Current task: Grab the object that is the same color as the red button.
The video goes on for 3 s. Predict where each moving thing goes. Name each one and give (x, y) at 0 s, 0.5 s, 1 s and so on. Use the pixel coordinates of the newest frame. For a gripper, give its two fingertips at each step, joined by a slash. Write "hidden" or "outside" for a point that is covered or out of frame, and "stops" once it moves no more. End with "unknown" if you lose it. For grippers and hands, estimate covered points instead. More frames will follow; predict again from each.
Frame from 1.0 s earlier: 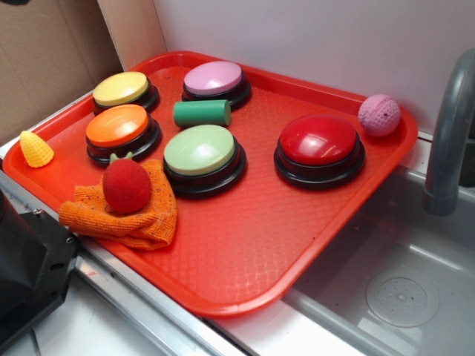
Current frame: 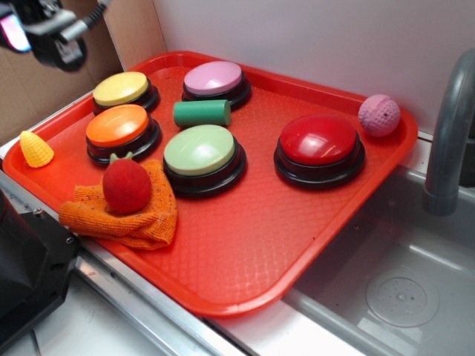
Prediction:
red plush strawberry: (126, 185) (126, 185) (126, 185) (131, 193) (129, 193) (117, 182) (102, 130)
orange cloth: (125, 208) (125, 208) (125, 208) (127, 210) (124, 209) (116, 205) (114, 202)
robot's right gripper: (29, 51)/(70, 63) (67, 111)/(110, 126) (95, 155)/(140, 170) (104, 183)/(150, 198) (109, 189)/(144, 198) (104, 180)/(131, 187) (96, 122)/(120, 127)

